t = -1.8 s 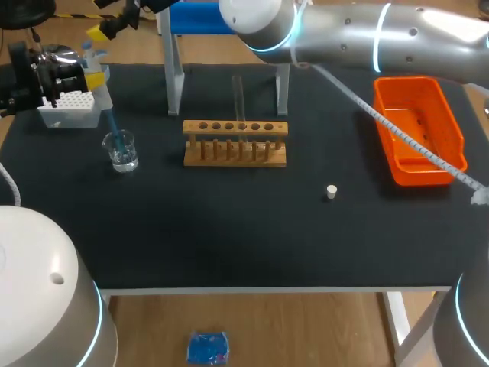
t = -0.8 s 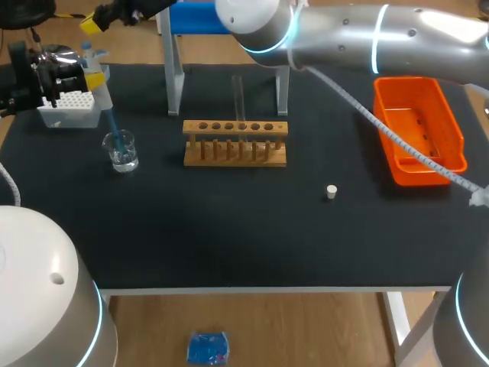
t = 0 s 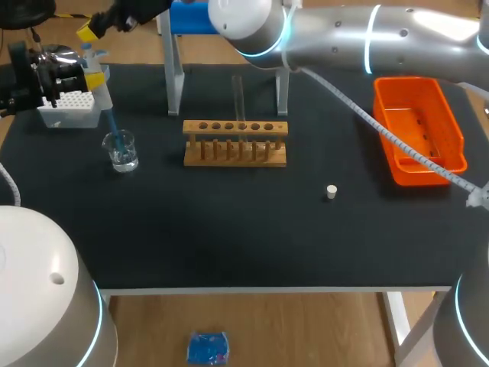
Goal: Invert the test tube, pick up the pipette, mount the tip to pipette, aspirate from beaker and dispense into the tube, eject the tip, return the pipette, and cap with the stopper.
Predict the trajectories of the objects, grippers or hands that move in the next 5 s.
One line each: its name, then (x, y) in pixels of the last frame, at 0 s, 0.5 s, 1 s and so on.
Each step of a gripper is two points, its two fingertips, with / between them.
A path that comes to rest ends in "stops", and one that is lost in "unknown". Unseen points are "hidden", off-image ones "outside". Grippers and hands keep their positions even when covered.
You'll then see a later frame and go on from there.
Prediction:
robot's right gripper: (78, 38)/(78, 38) (77, 41)/(77, 41) (78, 43)/(78, 43) (79, 47)/(79, 47) (83, 54)/(83, 54) (82, 49)/(82, 49) (80, 37)/(83, 29) (107, 28)/outside (191, 33)/outside (261, 54)/(259, 17) (280, 89)/(276, 55)

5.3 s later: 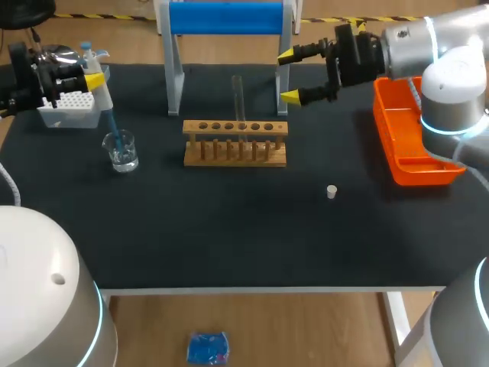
white and blue pipette: (102, 93) (102, 93) (102, 93) (102, 93) (102, 87) (102, 80) (104, 72) (117, 60) (136, 43) (166, 20) (198, 4)
robot's left gripper: (101, 68)/(103, 74) (101, 68)/(103, 74) (101, 68)/(103, 74) (101, 68)/(103, 74) (101, 68)/(103, 74) (100, 59)/(103, 65) (103, 43)/(106, 50) (112, 35)/(116, 41) (139, 5)/(143, 11) outside outside
robot's right gripper: (278, 96)/(275, 64) (275, 101)/(273, 71) (272, 104)/(272, 77) stops

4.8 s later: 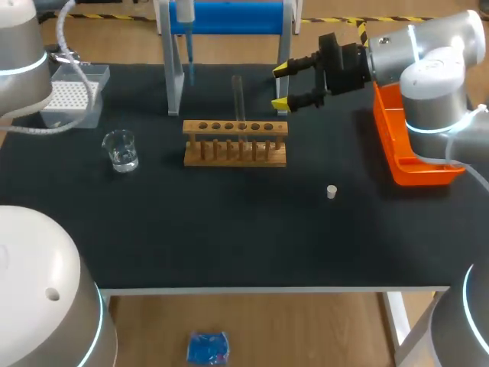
white and blue pipette: (185, 7) (210, 2) hidden hidden hidden hidden hidden hidden (235, 2) stops

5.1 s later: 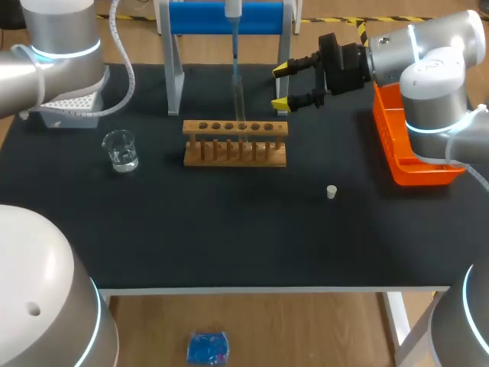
white and blue pipette: (233, 5) (234, 2) (233, 0) (236, 1) (237, 4) (236, 7) (236, 8) (235, 10) (240, 15) (241, 19) (238, 22)

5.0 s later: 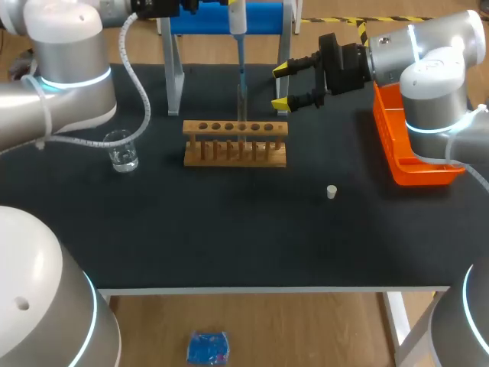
white and blue pipette: (238, 22) (234, 23) (235, 23) (236, 24) (237, 28) (238, 31) (239, 33) (241, 33) (242, 34) (242, 36) (241, 39)
robot's left gripper: outside outside outside outside outside outside outside/(247, 2) outside/(250, 4) outside/(252, 3) outside/(251, 6) (247, 2)/(251, 9)

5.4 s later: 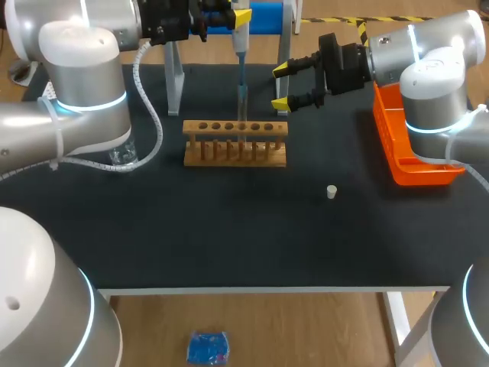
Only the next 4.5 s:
robot's right gripper: (270, 104)/(271, 77) (270, 104)/(271, 77) (270, 104)/(271, 77) (270, 104)/(271, 77) (270, 104)/(271, 77) (270, 104)/(271, 77) (270, 104)/(271, 77) (278, 87)/(281, 61) (292, 36)/(298, 10) (276, 5)/outside

